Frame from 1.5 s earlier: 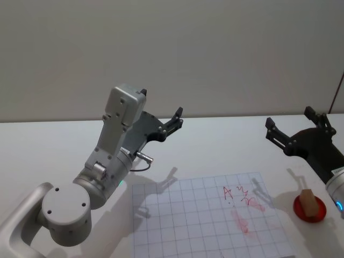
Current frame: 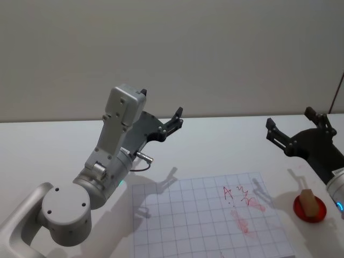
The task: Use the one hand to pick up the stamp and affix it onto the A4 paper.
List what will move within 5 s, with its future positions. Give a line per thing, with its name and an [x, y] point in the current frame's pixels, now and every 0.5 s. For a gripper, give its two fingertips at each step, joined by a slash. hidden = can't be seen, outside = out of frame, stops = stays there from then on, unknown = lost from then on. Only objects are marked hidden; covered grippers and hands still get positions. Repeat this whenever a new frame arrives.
wooden block stamp: [309, 203] [309, 203] [309, 203] [308, 203] [308, 203] [308, 203] [306, 203] [300, 196] [281, 181] [250, 177] [226, 191]
robot's right gripper: [269, 124]/[305, 113] [290, 140]/[329, 130] [302, 180]/[340, 169] [302, 199]/[339, 189] [292, 204]/[327, 192] [292, 202]/[315, 194] [299, 200]/[307, 197] [297, 197]/[304, 194] [276, 178]/[283, 174] [245, 174]/[251, 169] [218, 193]/[222, 187]

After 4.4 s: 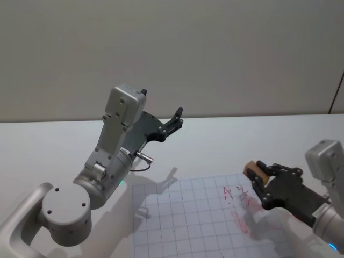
wooden block stamp: [256, 174] [227, 189] [223, 202] [220, 207] [218, 178] [228, 163] [254, 169] [278, 176] [293, 188] [300, 195] [302, 198]
robot's right gripper: [250, 173]/[257, 168] [221, 188]/[226, 182] [214, 213]/[218, 207] [213, 219]/[217, 213] [207, 192]/[211, 185] [219, 149]/[224, 143] [251, 150]/[257, 144] [272, 181]/[278, 176] [287, 190]/[294, 185] [293, 196]/[299, 191] [290, 201]/[304, 191]

